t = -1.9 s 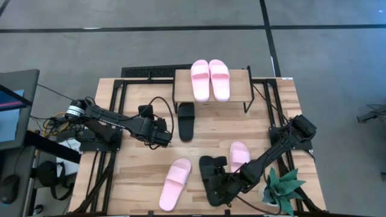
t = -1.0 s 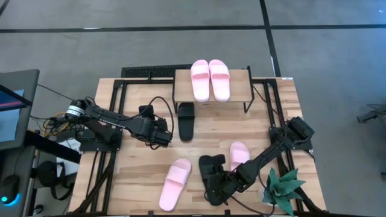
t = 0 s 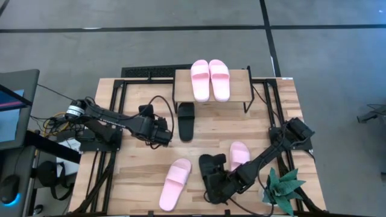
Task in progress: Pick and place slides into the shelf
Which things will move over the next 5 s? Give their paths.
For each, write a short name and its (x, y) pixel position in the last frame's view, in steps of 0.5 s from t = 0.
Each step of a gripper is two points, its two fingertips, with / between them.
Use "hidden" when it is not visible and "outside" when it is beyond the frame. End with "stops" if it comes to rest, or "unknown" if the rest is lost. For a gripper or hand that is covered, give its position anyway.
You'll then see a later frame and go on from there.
black slide sandal: (211, 179) (210, 168) (208, 157) (207, 146) (207, 136) (208, 132) (206, 128) (205, 125) (204, 122) (204, 120) (204, 119)
robot's right gripper: (210, 171)/(210, 171) (209, 160)/(209, 160) (209, 150)/(209, 150) (207, 137)/(207, 137) (208, 128)/(208, 128) (210, 123)/(210, 123) (207, 117)/(207, 117) (206, 113)/(206, 113) (204, 114)/(204, 114) stops

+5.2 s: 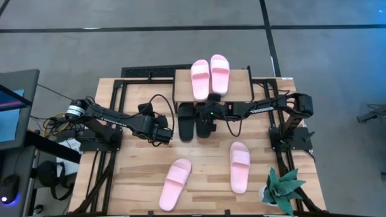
robot's left gripper: (151, 116)/(152, 120) (151, 116)/(152, 120) (151, 116)/(152, 120) (151, 116)/(152, 120) (151, 116)/(153, 120) (158, 118)/(159, 123) (179, 135)/(179, 139) (183, 138)/(183, 143) (183, 137)/(183, 141) (185, 138)/(185, 143) (185, 142)/(185, 144)
robot's right gripper: (203, 111)/(203, 111) (202, 112)/(202, 112) (202, 114)/(202, 114) (202, 115)/(202, 113) (201, 119)/(201, 115) (203, 121)/(204, 116) (204, 146)/(204, 141) (202, 149)/(203, 144) (202, 146)/(202, 141) (200, 142)/(201, 138) (199, 145)/(199, 141)

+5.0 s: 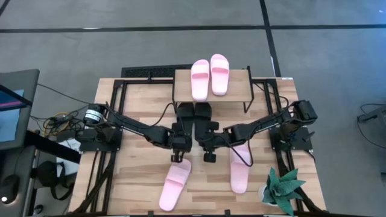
robot's right gripper: (199, 145)/(199, 141) (199, 150)/(199, 146) (199, 148)/(199, 144) (200, 147)/(200, 143) (201, 145)/(202, 142) (208, 140)/(209, 137) (210, 134)/(211, 132) (212, 130)/(213, 127) (213, 125)/(214, 123) (211, 124)/(212, 122) (210, 122)/(210, 120)

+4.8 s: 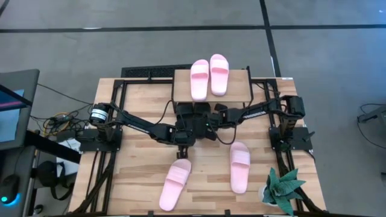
robot's left gripper: (189, 140)/(189, 142) (189, 137)/(190, 139) (186, 137)/(186, 139) (189, 138)/(189, 140) (189, 137)/(189, 139) (185, 136)/(185, 138) (169, 135)/(169, 137) (168, 135)/(168, 136) (168, 133)/(169, 135) (169, 133)/(170, 134) (172, 131)/(172, 133)
robot's right gripper: (210, 123)/(210, 121) (210, 122)/(210, 119) (207, 126)/(208, 124) (204, 122)/(204, 120) (206, 123)/(207, 120) (208, 122)/(208, 120) (202, 127)/(203, 124) (201, 130)/(202, 128) stops

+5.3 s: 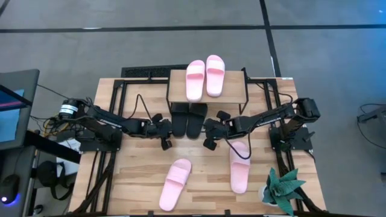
robot's right gripper: (207, 130)/(208, 128) (202, 141)/(202, 139) (199, 141)/(199, 141) (199, 139)/(199, 139) (200, 137)/(200, 137) (201, 133)/(201, 133) stops

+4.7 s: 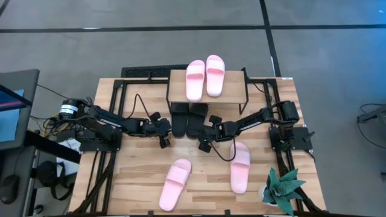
black slide sandal: (197, 119) (197, 119) (197, 119) (197, 119) (197, 116) (196, 113) (194, 109) stops
black slide sandal: (180, 118) (180, 118) (180, 118) (180, 117) (181, 115) (179, 112) (178, 110) stops
robot's left gripper: (171, 129)/(171, 130) (171, 128)/(171, 129) (172, 129)/(172, 131) (173, 129)/(174, 131) (173, 126)/(174, 128) (172, 123)/(173, 125) (172, 120)/(172, 121) (171, 116)/(172, 118) stops
robot's right gripper: (203, 133)/(203, 133) (204, 132)/(204, 132) (204, 132)/(204, 132) (203, 132)/(203, 132) (203, 129)/(203, 129) (201, 124)/(201, 124) (201, 121)/(201, 121) (200, 122)/(200, 122) (201, 120)/(201, 120) stops

